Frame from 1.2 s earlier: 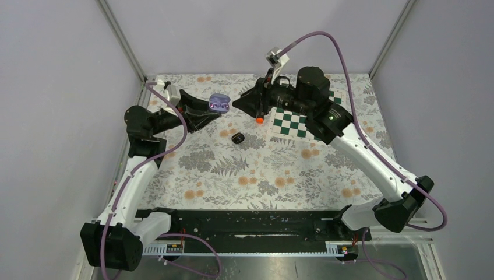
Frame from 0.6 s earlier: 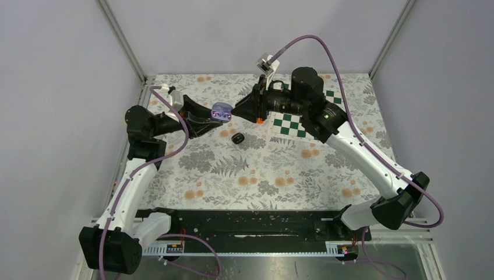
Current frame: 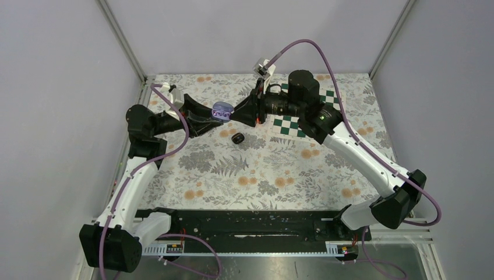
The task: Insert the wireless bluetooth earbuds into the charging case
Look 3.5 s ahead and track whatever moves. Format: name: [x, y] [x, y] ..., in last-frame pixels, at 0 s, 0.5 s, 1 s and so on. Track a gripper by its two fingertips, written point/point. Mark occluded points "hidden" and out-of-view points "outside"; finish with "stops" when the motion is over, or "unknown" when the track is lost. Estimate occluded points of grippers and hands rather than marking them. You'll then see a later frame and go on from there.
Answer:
lavender earbud charging case: [222, 111] [222, 111] [223, 113] [224, 115] [225, 119] [224, 152] [221, 157] [219, 156]
robot's left gripper: [222, 114]/[223, 120] [222, 113]/[223, 120] [222, 114]/[223, 121] [224, 116]/[225, 123] [224, 117]/[226, 120] [225, 156]/[228, 154] [207, 158]/[221, 150] [169, 110]/[192, 112]
robot's right gripper: [230, 116]/[234, 109] [229, 115]/[232, 110] [228, 124]/[232, 110] [222, 126]/[224, 113] [251, 131]/[264, 113] [289, 158]/[306, 142] [289, 145]/[309, 134] [298, 111]/[324, 105]

